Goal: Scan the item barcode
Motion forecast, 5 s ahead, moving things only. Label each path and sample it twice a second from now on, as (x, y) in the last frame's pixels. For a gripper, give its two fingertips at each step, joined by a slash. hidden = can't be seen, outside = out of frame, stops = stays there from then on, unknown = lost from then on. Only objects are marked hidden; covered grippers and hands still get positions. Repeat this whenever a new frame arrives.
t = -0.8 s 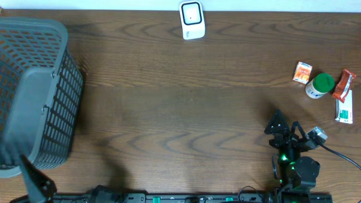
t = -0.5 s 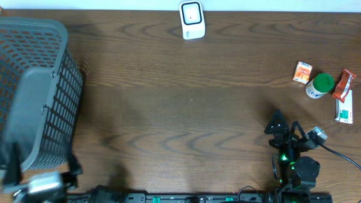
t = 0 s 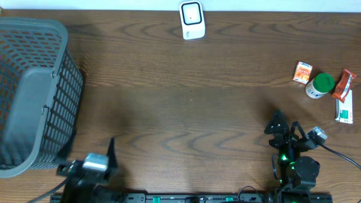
robot's left gripper: (81, 128)/(115, 137) (107, 110)/(134, 117) (97, 117)/(123, 119) stops
robot's right gripper: (277, 110)/(294, 121) (277, 110)/(293, 121) (277, 110)/(293, 121) (277, 110)/(293, 121) (277, 110)/(293, 121) (273, 112)/(300, 118) (272, 113)/(303, 117) stops

